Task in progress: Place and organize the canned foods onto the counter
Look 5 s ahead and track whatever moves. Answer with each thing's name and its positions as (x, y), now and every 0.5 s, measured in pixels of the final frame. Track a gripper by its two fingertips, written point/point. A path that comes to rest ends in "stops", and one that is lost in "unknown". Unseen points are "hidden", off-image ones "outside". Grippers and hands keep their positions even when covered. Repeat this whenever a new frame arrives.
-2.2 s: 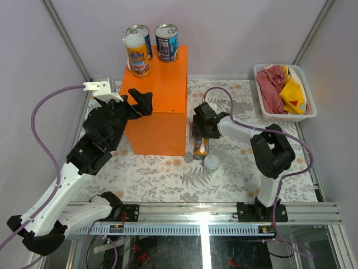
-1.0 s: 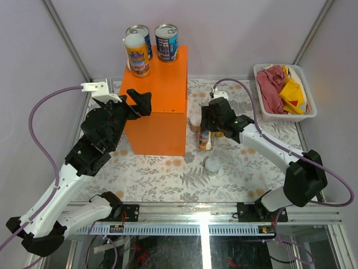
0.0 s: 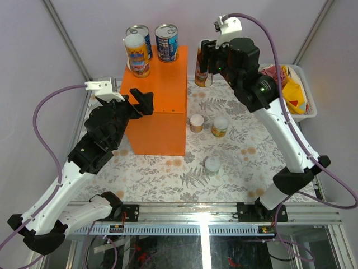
tall yellow can with white spoon: (205, 63) (186, 55) (173, 58) (168, 57) (166, 55) stops
robot's right gripper: (199, 55)/(216, 51) (179, 48)/(195, 42) (163, 54)/(179, 47) (161, 52)/(176, 45) (158, 50)/(173, 43) (153, 49)/(175, 39) (163, 49)/(186, 39) (206, 75)/(230, 72) (215, 99)/(235, 100) (211, 114)/(230, 116) (211, 122)/(229, 123)

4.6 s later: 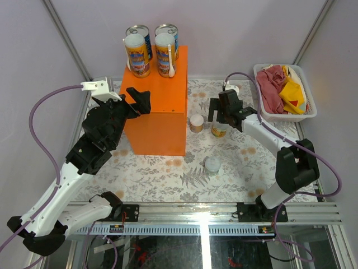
short yellow can with translucent lid: (220, 127) (219, 126) (220, 125) (222, 122) (218, 94) (199, 75) (167, 83) (155, 88) (146, 84) (139, 81) (137, 80)
robot's left gripper: (125, 94)/(148, 91) (125, 94)/(148, 91) (124, 94)/(147, 90) (123, 94)/(146, 90) (121, 91)/(144, 86) (114, 87)/(136, 80) (112, 88)/(134, 81) (110, 89)/(132, 81) (110, 91)/(132, 83) (109, 94)/(131, 86) (109, 97)/(130, 88)
robot's right gripper: (211, 117)/(230, 118) (211, 122)/(229, 123) (212, 125)/(227, 126) (215, 122)/(231, 122) (212, 96)/(230, 94) (194, 71)/(215, 66) (158, 83)/(177, 74) (145, 88)/(162, 79) (134, 84)/(151, 74) (127, 80)/(143, 71) (124, 81)/(141, 71)

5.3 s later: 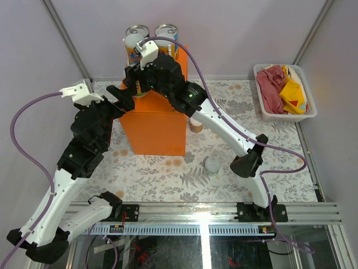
robot's right gripper: (124, 82)/(140, 71) (124, 82)/(140, 71) (123, 81)/(139, 71) (124, 85)/(143, 74) (127, 91)/(145, 79) (136, 93)/(155, 80) (183, 96)/(206, 87) (203, 108)/(223, 105) (195, 121)/(213, 117) (192, 125)/(208, 121) (189, 124)/(205, 120)

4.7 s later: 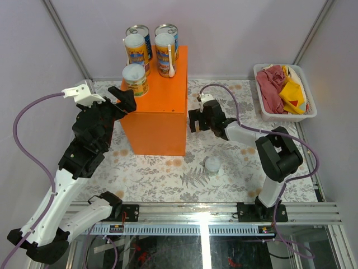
small orange can with white lid: (196, 123) (196, 123) (198, 121) (204, 108) (211, 96) (202, 74) (183, 69) (170, 80) (167, 81) (166, 80) (164, 79)
robot's right gripper: (191, 126)/(207, 121) (189, 124)/(204, 120) (190, 121)/(202, 117) (196, 116)/(210, 113) (204, 93)/(220, 89) (205, 59)/(223, 53) (170, 70)/(186, 61) (160, 77)/(176, 68) (157, 79)/(171, 70) (155, 78)/(170, 69) (153, 80)/(170, 71)

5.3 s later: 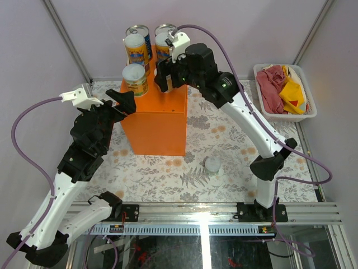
small pale can with grey-white lid: (212, 165) (212, 165) (212, 165) (212, 165) (212, 165) (212, 165) (212, 165) (212, 165) (212, 157) (208, 130) (203, 106)
robot's right gripper: (155, 80)/(173, 70) (164, 77)/(183, 67) (201, 107)/(221, 101) (211, 148)/(229, 145) (206, 162)/(223, 159) (205, 167)/(223, 164) (205, 168)/(222, 164) (206, 167)/(220, 164) (205, 159)/(220, 155) (201, 129)/(217, 123) (196, 106)/(214, 99)

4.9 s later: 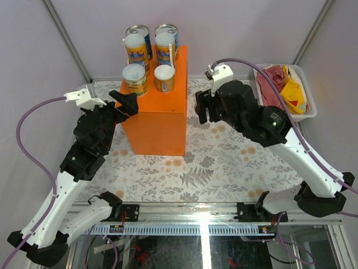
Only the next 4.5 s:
small pale can with grey-white lid: (205, 108) (194, 95) (176, 96) (169, 97) (166, 96) (162, 95) stops
robot's right gripper: (197, 108)/(215, 101) (186, 96)/(204, 87) (167, 99)/(183, 90) (162, 99)/(177, 91) (158, 98)/(174, 89) (154, 96)/(169, 88) (154, 97)/(170, 88) (154, 98)/(170, 89) (156, 108)/(176, 96) (158, 109)/(178, 97)

